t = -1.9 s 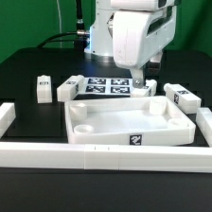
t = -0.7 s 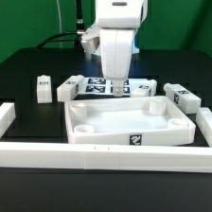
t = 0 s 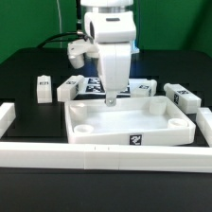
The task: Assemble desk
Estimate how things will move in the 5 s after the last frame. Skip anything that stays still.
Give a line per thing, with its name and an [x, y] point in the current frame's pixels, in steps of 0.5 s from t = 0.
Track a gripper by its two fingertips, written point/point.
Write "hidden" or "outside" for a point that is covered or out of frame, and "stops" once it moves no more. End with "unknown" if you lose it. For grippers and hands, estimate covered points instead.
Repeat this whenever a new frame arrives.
white square tabletop: [128, 120] [127, 120] [126, 121] [125, 121] [129, 123] [144, 128] [147, 129] stops
gripper: [108, 105]/[103, 92] [102, 116]/[98, 101] [101, 112]/[99, 106] [100, 109]/[100, 108] [105, 110]/[104, 108] [121, 116]/[121, 114] [124, 117]/[124, 113] [126, 111]/[130, 97] [156, 93]/[164, 82] [152, 93]/[164, 82] [162, 91]/[188, 84]

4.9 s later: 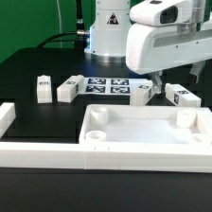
white table leg: [183, 98] [183, 98] [183, 98] [183, 98] [183, 98] [183, 98] [183, 98] [183, 98] [182, 98] [182, 97] [182, 85]
gripper: [162, 91]/[188, 84] [166, 90]/[196, 85] [181, 91]/[210, 86] [184, 87]/[210, 82] [182, 87]/[208, 82] [178, 91]/[204, 85] [174, 94]/[201, 89] [172, 99]/[200, 96] [174, 103]/[197, 101] [180, 102]/[192, 101] [183, 83]/[195, 81]

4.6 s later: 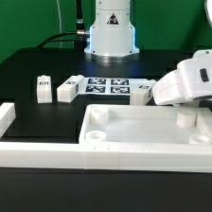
white table leg: [182, 97] [183, 83] [183, 68] [185, 59] [189, 66] [196, 61] [187, 72] [197, 82] [202, 86] [205, 90] [206, 95]
gripper: [181, 101]/[193, 100] [183, 77]/[196, 75] [186, 80]/[199, 77] [185, 57]/[200, 55] [183, 56]/[199, 53] [188, 47]/[207, 44] [180, 52]/[199, 50] [186, 57]/[206, 56] [192, 62]/outside [202, 69]/outside [201, 72]/outside

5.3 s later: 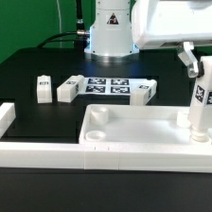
white square tabletop: [147, 129] [146, 128] [145, 128] [144, 128] stops
white table leg: [206, 98] [206, 103] [205, 107] [202, 107] [200, 107] stops
gripper: [201, 75]/outside [203, 79]/outside [201, 86]/outside [194, 86]/outside [186, 82]/outside [188, 68]/outside [189, 79]/outside [191, 81]/outside [185, 81]/outside [179, 79]/outside [178, 80]/outside

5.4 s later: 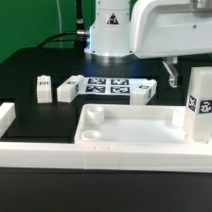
white square tabletop: [142, 129] [142, 129] [145, 129] stops
gripper: [182, 85]/outside [191, 85]/[210, 83] [193, 85]/outside [196, 84]/outside [201, 83]/outside [194, 81]/outside [188, 83]/outside [185, 85]/outside [188, 88]/outside [197, 86]/outside [197, 86]/outside

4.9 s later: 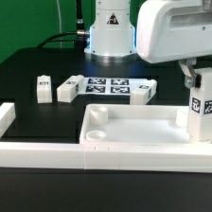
gripper: [197, 86]/outside [195, 85]/outside [196, 84]/outside [191, 83]/outside [186, 83]/outside [187, 86]/outside [194, 89]/outside [200, 89]/outside [201, 88]/outside [198, 88]/outside [197, 87]/outside

